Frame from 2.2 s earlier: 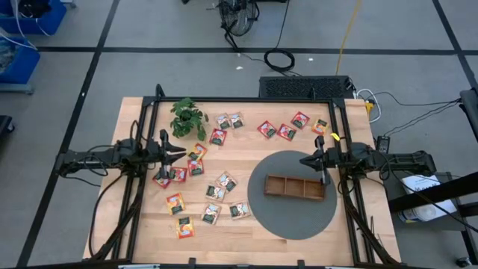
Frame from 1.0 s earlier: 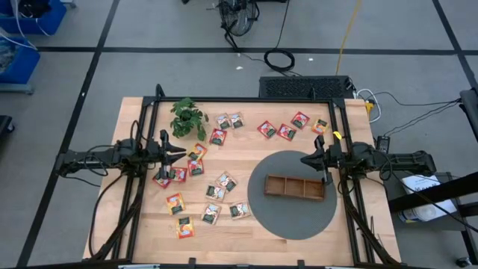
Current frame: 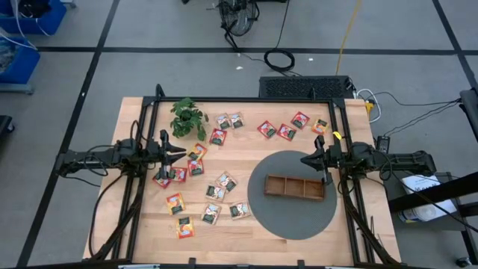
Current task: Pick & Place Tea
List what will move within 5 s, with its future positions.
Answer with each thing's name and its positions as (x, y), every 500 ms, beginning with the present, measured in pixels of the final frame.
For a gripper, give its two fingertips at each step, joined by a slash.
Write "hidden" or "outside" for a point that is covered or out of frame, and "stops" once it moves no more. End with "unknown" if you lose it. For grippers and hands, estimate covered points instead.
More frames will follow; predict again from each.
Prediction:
robot's right gripper: (298, 163)/(298, 163) (298, 163)/(298, 163) (298, 163)/(298, 163) (298, 163)/(298, 163) (302, 132)/(302, 131) (302, 105)/(311, 98) (304, 103)/(312, 96) (299, 119)/(305, 110) (302, 130)/(307, 121) stops

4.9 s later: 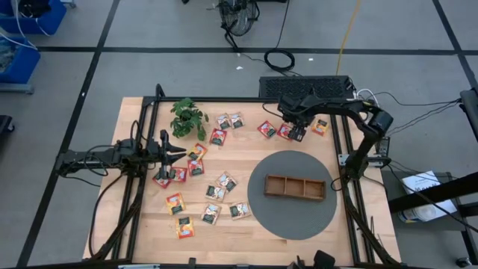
robot's right gripper: (301, 130)/(305, 121) (301, 130)/(304, 121) (300, 128)/(302, 121) (301, 125)/(301, 125) (300, 123)/(300, 123) (299, 114)/(299, 114) (297, 115)/(297, 115) (292, 123)/(292, 123) (289, 135)/(289, 135) (284, 152)/(284, 152) (283, 161)/(283, 161)

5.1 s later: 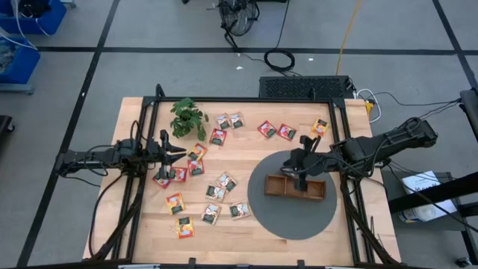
robot's right gripper: (283, 166)/(284, 165) (286, 180)/(287, 167) (288, 181)/(289, 170) (287, 176)/(289, 165) (288, 178)/(290, 168) (291, 179)/(292, 168) (287, 158)/(290, 148) (285, 137)/(289, 129) (287, 141)/(290, 131) (287, 138)/(289, 130) (289, 137)/(289, 136)

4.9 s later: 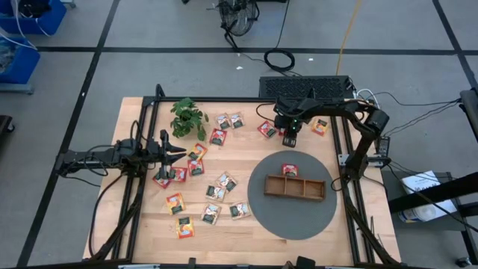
red tea packet: (287, 132) (286, 130) (280, 136) (278, 158) (278, 169) (280, 171) (280, 173) (278, 174) (275, 176) stops
robot's right gripper: (288, 137)/(289, 135) (287, 134)/(287, 134) (282, 142)/(282, 142) (282, 158)/(282, 158) (282, 167)/(282, 167) (286, 173)/(286, 173) (283, 169)/(283, 169) (280, 173)/(280, 173) (282, 173)/(278, 171) (284, 169)/(278, 166) (283, 163)/(281, 159)

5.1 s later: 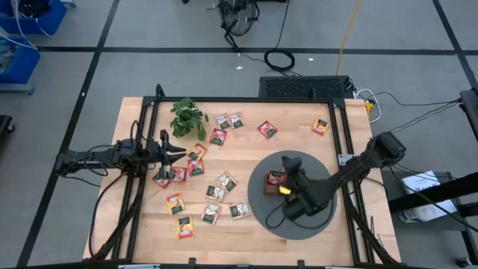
red tea packet: hidden (290, 169) (290, 169) (290, 169) (290, 168) (290, 161) (291, 152) (291, 152) (291, 152) (291, 151) (289, 143)
red tea packet: (276, 179) (276, 179) (276, 179) (276, 179) (276, 179) (275, 173) (275, 164) stops
round grey mat: (292, 195) (292, 195) (292, 195) (292, 195) (292, 196) (291, 188) (291, 179) stops
wooden compartment box: (294, 186) (294, 186) (294, 186) (294, 186) (294, 187) (294, 181) (293, 173) stops
robot's right gripper: (283, 159)/(283, 154) (293, 143)/(297, 135) (291, 153)/(293, 151) (287, 170)/(287, 170) (290, 173)/(290, 173) (291, 171)/(291, 171) (291, 154)/(291, 154) (292, 155)/(293, 152) (292, 157)/(297, 147) (293, 158)/(297, 148) (294, 154)/(296, 151)

